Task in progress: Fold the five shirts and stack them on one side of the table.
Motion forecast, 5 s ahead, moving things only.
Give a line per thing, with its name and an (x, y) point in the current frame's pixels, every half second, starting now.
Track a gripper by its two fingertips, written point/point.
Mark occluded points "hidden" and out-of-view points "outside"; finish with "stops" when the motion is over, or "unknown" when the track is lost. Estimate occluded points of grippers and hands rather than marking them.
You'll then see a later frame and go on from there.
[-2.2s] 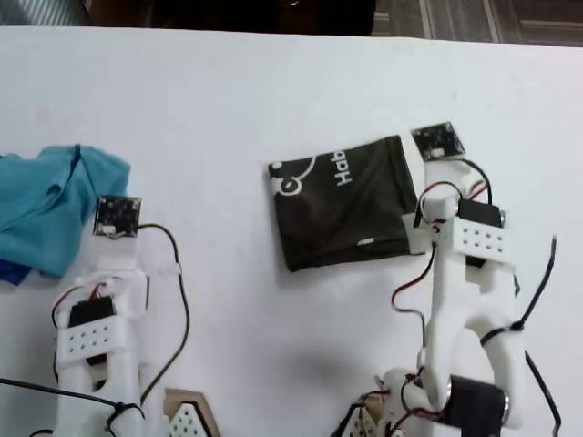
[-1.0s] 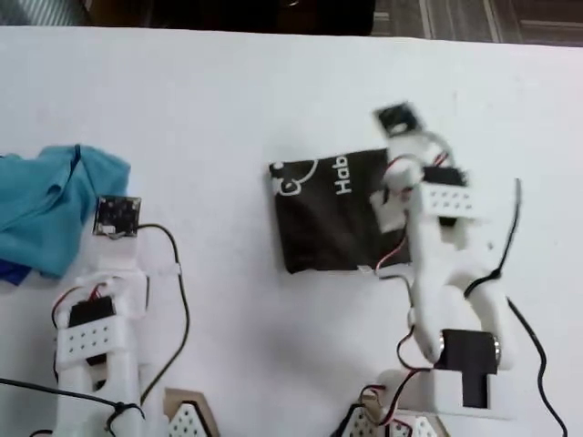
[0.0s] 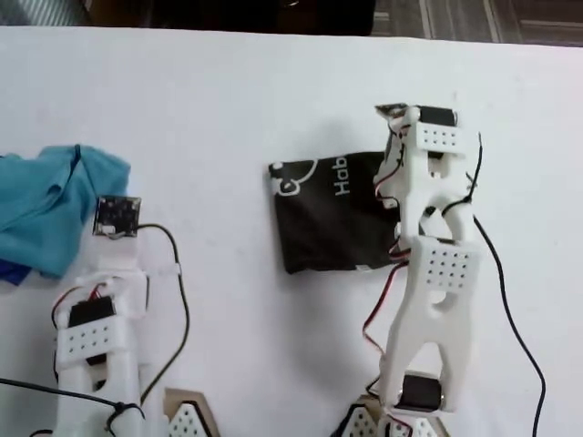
dark green printed shirt: (344, 211) (347, 205) (393, 189) (467, 166) (483, 161) stops
right gripper: (394, 192)/(405, 189) (399, 182)/(409, 180) (445, 176)/(453, 174) (518, 171)/(526, 170) (522, 158)/(536, 156) (509, 143)/(531, 140) (490, 138)/(519, 135) (439, 195)/(471, 191) (378, 296)/(397, 290) (387, 310)/(401, 304) (387, 311)/(400, 306)

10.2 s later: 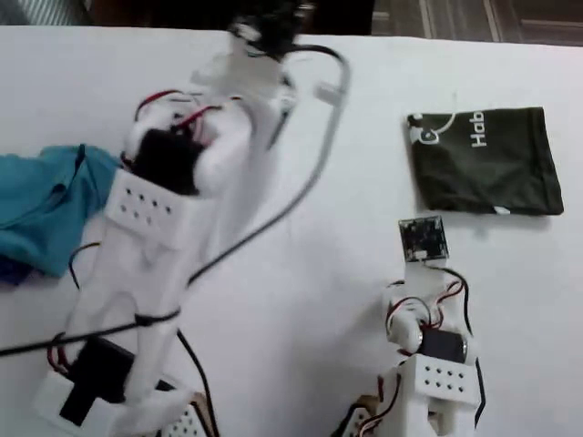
white shirt: (217, 168) (264, 184) (214, 180) (171, 178) (161, 181) (154, 183) (190, 184) (220, 184) (223, 184) stops
left gripper: (250, 111)/(240, 107) (257, 113)/(248, 109) (135, 131)/(127, 130) (35, 151)/(27, 153) (18, 177)/(10, 180) outside outside (77, 187)/(53, 189) (99, 210)/(77, 209) (136, 249)/(118, 241) (141, 253)/(126, 245)
right gripper: (397, 308)/(414, 305) (397, 308)/(414, 305) (359, 290)/(379, 282) (311, 272)/(333, 258) (222, 251)/(242, 232) (197, 232)/(209, 221) (268, 183)/(276, 178) (322, 145)/(337, 138) (331, 162)/(352, 152) (335, 201)/(356, 189) (341, 181)/(359, 170)

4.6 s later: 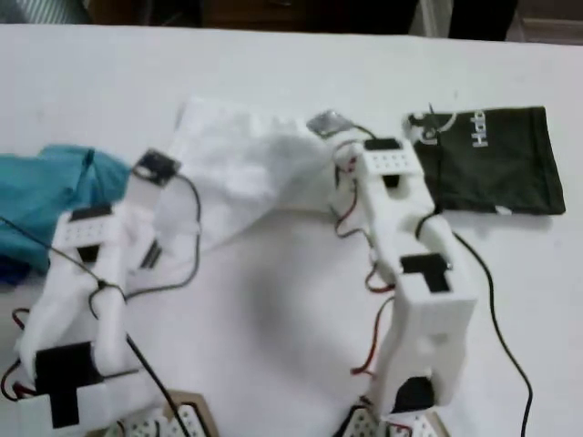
white shirt: (223, 184) (225, 182) (231, 181) (247, 196) (263, 216) (266, 217) (265, 217) (264, 217) (262, 213) (256, 206) (248, 204)
left gripper: (144, 257)/(126, 248) (140, 252)/(126, 244) (136, 234)/(125, 229) (123, 200)/(114, 199) (121, 194)/(112, 194) (127, 212)/(117, 211) (152, 230)/(140, 226) (182, 248)/(168, 239) (173, 236)/(160, 231) (140, 216)/(132, 214) (117, 204)/(108, 202)
right gripper: (336, 208)/(357, 197) (343, 173)/(360, 163) (359, 152)/(369, 147) (380, 181)/(391, 175) (375, 187)/(385, 181) (369, 167)/(381, 161) (355, 206)/(369, 196) (338, 260)/(355, 246) (353, 237)/(366, 226) (371, 207)/(384, 199) (329, 220)/(346, 206)

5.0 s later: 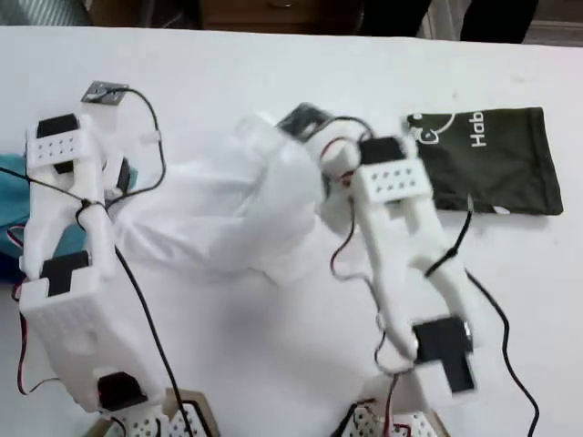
white shirt: (248, 204) (248, 204) (250, 204) (250, 204) (251, 204) (251, 204) (250, 204) (250, 204) (250, 202) (260, 199) (273, 195)
left gripper: (117, 204)/(108, 202) (117, 204)/(108, 202) (117, 204)/(108, 202) (121, 204)/(113, 202) (122, 206)/(114, 204) (121, 209)/(112, 207) (120, 212)/(110, 210) (119, 215)/(108, 212) (119, 216)/(106, 214) (143, 238)/(124, 229) (172, 265)/(147, 247)
right gripper: (329, 220)/(346, 206) (320, 245)/(336, 231) (356, 204)/(369, 195) (356, 164)/(375, 156) (358, 171)/(378, 162) (348, 192)/(367, 182) (335, 217)/(354, 207) (322, 242)/(341, 231) (328, 235)/(339, 227) (355, 231)/(365, 226) (388, 229)/(398, 224)

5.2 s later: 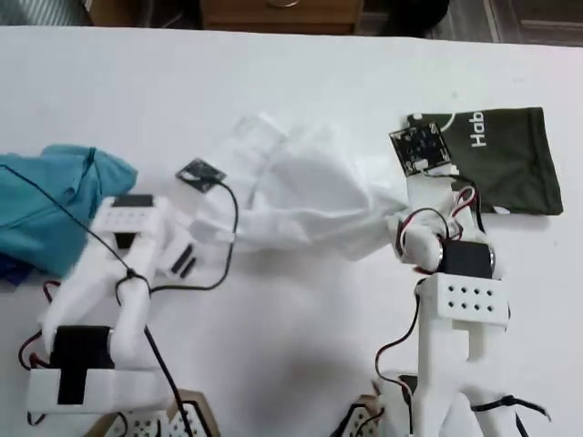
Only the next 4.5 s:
white shirt: (278, 194) (278, 194) (278, 194) (280, 194) (280, 194) (280, 194) (280, 194) (280, 194) (286, 189) (292, 183)
left gripper: (183, 276)/(157, 254) (185, 276)/(158, 254) (191, 276)/(164, 252) (202, 279)/(176, 253) (198, 284)/(175, 260) (196, 276)/(177, 259) (190, 274)/(177, 263) (185, 272)/(178, 267) (178, 249)/(171, 243) (171, 226)/(164, 220)
right gripper: (402, 228)/(411, 224) (402, 228)/(411, 224) (402, 228)/(411, 224) (402, 228)/(411, 224) (402, 228)/(411, 224) (402, 228)/(411, 224) (402, 228)/(411, 224) (402, 228)/(411, 224) (409, 206)/(418, 202) (416, 184)/(426, 181)

